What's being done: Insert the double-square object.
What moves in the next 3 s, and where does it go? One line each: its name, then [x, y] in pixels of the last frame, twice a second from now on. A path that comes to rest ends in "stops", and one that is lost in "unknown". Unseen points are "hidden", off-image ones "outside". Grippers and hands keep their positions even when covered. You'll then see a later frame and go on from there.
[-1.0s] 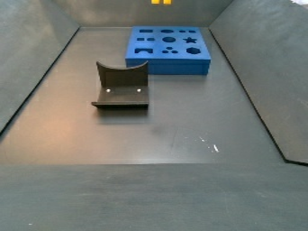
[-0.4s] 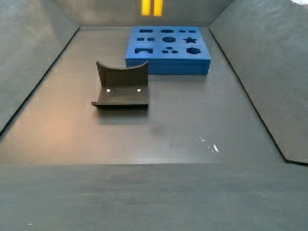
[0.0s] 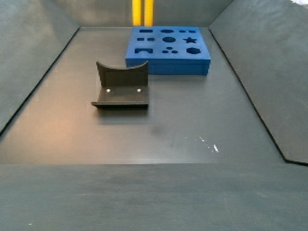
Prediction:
yellow double-square peg: [143, 13] [136, 15] [142, 17] stops

